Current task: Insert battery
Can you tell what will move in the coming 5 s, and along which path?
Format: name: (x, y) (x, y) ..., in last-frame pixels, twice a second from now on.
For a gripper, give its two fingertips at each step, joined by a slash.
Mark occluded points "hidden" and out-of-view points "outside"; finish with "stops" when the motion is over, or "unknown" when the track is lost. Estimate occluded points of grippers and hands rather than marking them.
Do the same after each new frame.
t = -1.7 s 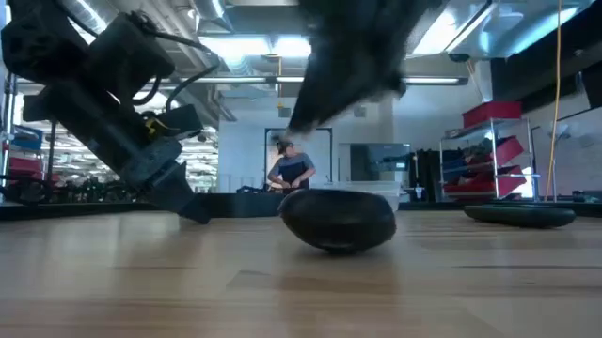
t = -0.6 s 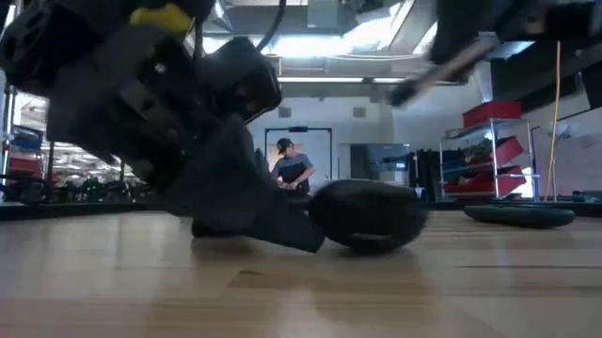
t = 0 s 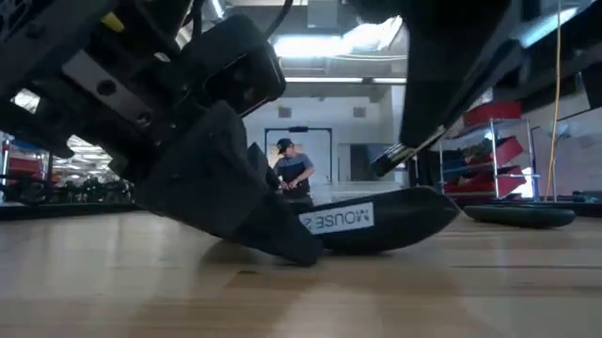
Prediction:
black computer mouse: (369, 222) (366, 220) (371, 218) (367, 221) (356, 223) (348, 223) (344, 221) (340, 218) (336, 215) (336, 215) (330, 218)
black and silver battery: (409, 151) (401, 167) (397, 176) (391, 187) (383, 195) (377, 196) (370, 194) (349, 186) (321, 178) (224, 224) (126, 230)
left gripper: (316, 260)/(309, 225) (319, 257)/(307, 225) (328, 249)/(262, 230) (335, 246)/(232, 231) (311, 171)/(245, 125) (299, 161)/(303, 127) (302, 205)/(330, 189) (302, 217)/(319, 197) (303, 216)/(308, 196) (305, 217)/(309, 197) (216, 175)/(228, 163)
right gripper: (404, 146)/(420, 150) (394, 164)/(412, 168) (388, 176)/(407, 177) (380, 190)/(399, 189) (372, 199)/(392, 196) (367, 200)/(388, 196) (362, 194)/(383, 191) (346, 179)/(372, 182) (325, 160)/(358, 172) (326, 168)/(349, 179) (316, 150)/(336, 159)

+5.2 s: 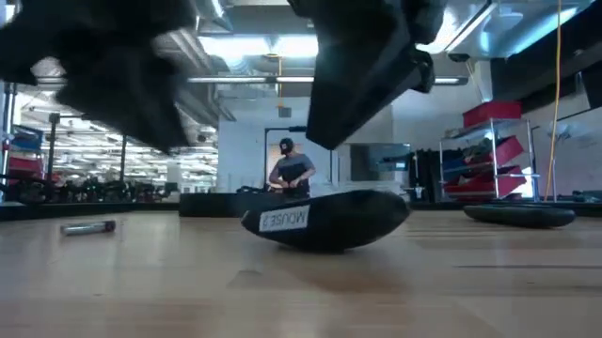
black and silver battery: (87, 228) (51, 225) (33, 223) (28, 223) (75, 220) (100, 218) (105, 217) (134, 218) (127, 217) (121, 218) (104, 220)
left gripper: (171, 154)/(187, 146) (81, 203)/(94, 200) (29, 221)/(39, 215) (2, 219)/(9, 205) (19, 211)/(29, 203) (24, 205)/(37, 203) (90, 212)/(100, 210) (114, 202)/(122, 199) (130, 213)/(139, 210) (120, 215)/(129, 213) (99, 217)/(110, 216)
right gripper: (311, 140)/(330, 148) (276, 121)/(295, 130) (251, 104)/(270, 114) (231, 89)/(251, 100) (200, 109)/(221, 118) (180, 119)/(204, 127) (183, 119)/(203, 128) (184, 135)/(205, 141) (166, 143)/(182, 147) (172, 129)/(193, 136) (99, 189)/(120, 192)

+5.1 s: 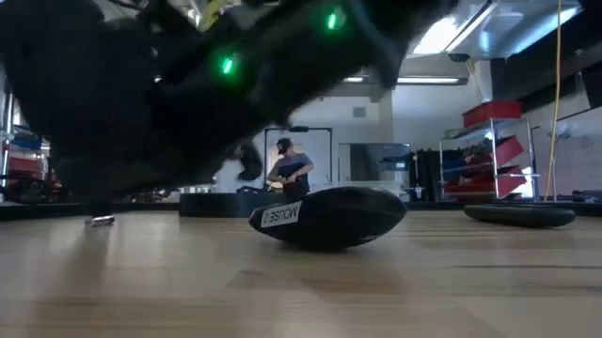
black and silver battery: (100, 221) (79, 224) (80, 227) (80, 228) (80, 228) hidden hidden (105, 223) (103, 223) (231, 167) (341, 107)
left gripper: (94, 218)/(105, 216) (68, 227)/(74, 223) (36, 235)/(48, 232) (36, 225)/(46, 223) (69, 231)/(76, 227) (84, 234)/(91, 230) (95, 237)/(103, 232) (88, 235)/(96, 230) (87, 235)/(95, 230) (114, 212)/(122, 206) (169, 186)/(175, 179)
right gripper: (80, 205)/(102, 207) (61, 215)/(87, 212) (77, 223)/(99, 217) (81, 229)/(103, 223) (94, 236)/(115, 226) (97, 236)/(126, 228) (100, 238)/(144, 231) (111, 236)/(132, 232) (109, 236)/(126, 235) (231, 164)/(248, 164) (333, 99)/(352, 103)

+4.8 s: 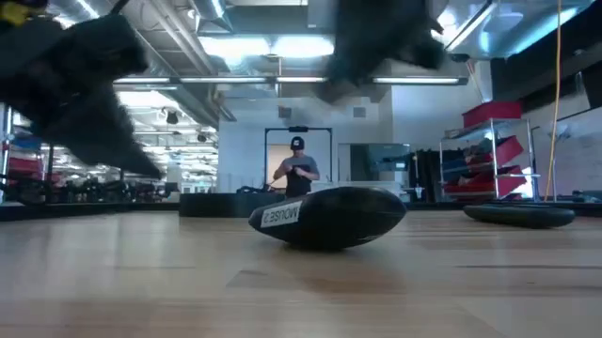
black computer mouse: (329, 218) (324, 218) (318, 219) (304, 221) (282, 223) (260, 222) (258, 224) (262, 223) stops
black and silver battery: (340, 92) (341, 131) (342, 169) (331, 189) (311, 194) (289, 195) (290, 195) (289, 196) (289, 196) (288, 192) (289, 186)
left gripper: (155, 178)/(162, 173) (189, 197)/(194, 188) (223, 215)/(226, 202) (228, 220)/(238, 206) (212, 221)/(233, 203) (190, 230)/(215, 206) (182, 208)/(212, 198) (188, 218)/(231, 198) (193, 230)/(245, 199) (194, 248)/(241, 209) (197, 250)/(239, 211)
right gripper: (332, 83)/(352, 86) (334, 124)/(353, 128) (335, 166)/(353, 169) (326, 188)/(344, 190) (307, 193)/(326, 194) (284, 190)/(304, 192) (288, 194)/(309, 196) (287, 196)/(307, 197) (285, 197)/(304, 197) (275, 189)/(297, 191) (234, 175)/(266, 189)

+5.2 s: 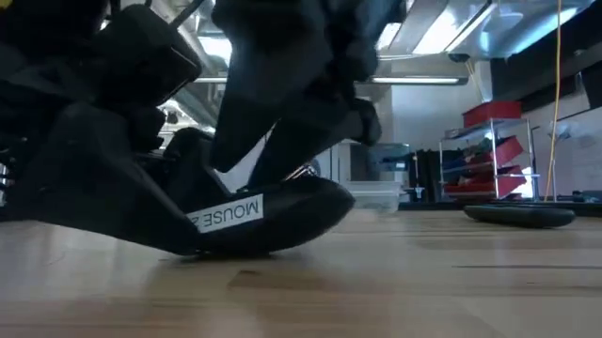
black computer mouse: (262, 219) (261, 219) (261, 219) (257, 221) (258, 220) (259, 221) (262, 223) (266, 215) (272, 207) (269, 214) (266, 221)
black and silver battery: (290, 184) (288, 183) (288, 183) (286, 185) (286, 184) (281, 188) (276, 193) (278, 167) (295, 157) (296, 168) (296, 179)
left gripper: (198, 252)/(239, 212) (195, 252)/(237, 212) (195, 252)/(237, 212) (186, 250)/(234, 210) (186, 251)/(234, 210) (187, 250)/(235, 209) (188, 248)/(237, 208) (192, 242)/(237, 202) (197, 234)/(237, 193) (192, 236)/(236, 195) (187, 238)/(235, 196)
right gripper: (217, 169)/(254, 188) (269, 126)/(295, 145) (307, 156)/(320, 161) (296, 175)/(314, 179) (290, 139)/(304, 146) (291, 155)/(306, 160) (292, 188)/(310, 189) (303, 175)/(318, 176) (318, 164)/(332, 166) (315, 177)/(330, 179) (311, 191)/(327, 191)

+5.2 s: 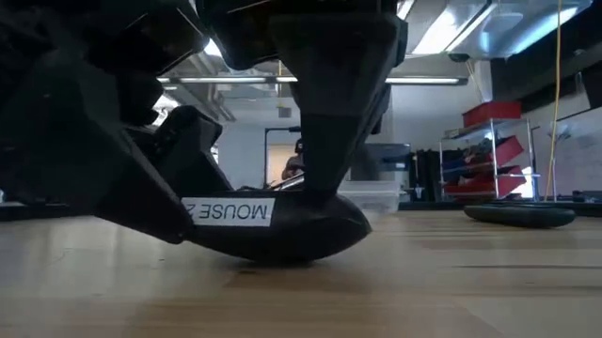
black computer mouse: (265, 224) (267, 224) (274, 224) (281, 223) (280, 223) (279, 223) (279, 223) (276, 223) (272, 222) (267, 220) (267, 223)
black and silver battery: (296, 184) (305, 189) (297, 186) (307, 188) (307, 189) (304, 190) (289, 192) (287, 193) (273, 196) stops
left gripper: (185, 239)/(235, 197) (189, 240)/(236, 197) (201, 239)/(242, 197) (214, 237)/(248, 197) (214, 238)/(248, 197) (213, 237)/(247, 197) (213, 237)/(247, 197) (208, 239)/(245, 198) (202, 250)/(240, 207) (207, 255)/(240, 209) (199, 253)/(239, 205)
right gripper: (309, 196)/(326, 196) (299, 193)/(320, 193) (306, 193)/(324, 194) (347, 178)/(363, 179) (323, 181)/(349, 188) (312, 201)/(340, 196) (314, 183)/(331, 185) (261, 169)/(272, 173) (241, 171)/(256, 177) (238, 177)/(253, 183) (272, 192)/(288, 193)

